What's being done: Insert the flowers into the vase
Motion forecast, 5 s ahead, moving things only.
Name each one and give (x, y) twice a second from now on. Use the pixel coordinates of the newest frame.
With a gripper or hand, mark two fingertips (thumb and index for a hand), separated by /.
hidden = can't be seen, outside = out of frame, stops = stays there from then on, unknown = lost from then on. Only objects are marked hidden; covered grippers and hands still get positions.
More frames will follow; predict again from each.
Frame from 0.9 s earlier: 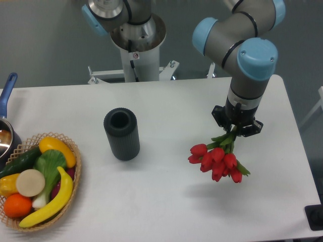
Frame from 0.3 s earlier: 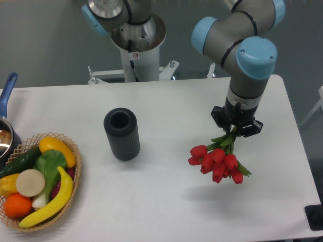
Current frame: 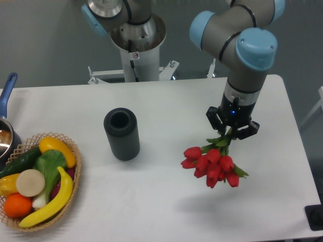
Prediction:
red tulip bouquet: (215, 159) (183, 153) (152, 147) (124, 101) (108, 77) (110, 79) (111, 84) (113, 92) (116, 103) (117, 116) (118, 116)
gripper: (226, 140)/(226, 140) (200, 158)/(200, 158) (155, 146)/(155, 146) (110, 106)/(110, 106) (106, 93)/(106, 92) (110, 97)/(109, 96) (107, 99)/(106, 98) (108, 103)/(106, 101) (118, 117)/(115, 114) (124, 126)/(111, 111) (138, 123)/(117, 104)

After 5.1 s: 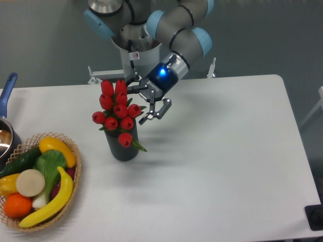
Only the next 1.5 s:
human hand: outside (87, 241)/(97, 230) (99, 188)/(123, 178) (107, 154)/(137, 144)
gripper: (140, 123)/(118, 103) (167, 113)/(142, 97) (206, 101)/(177, 91) (238, 113)/(208, 105)

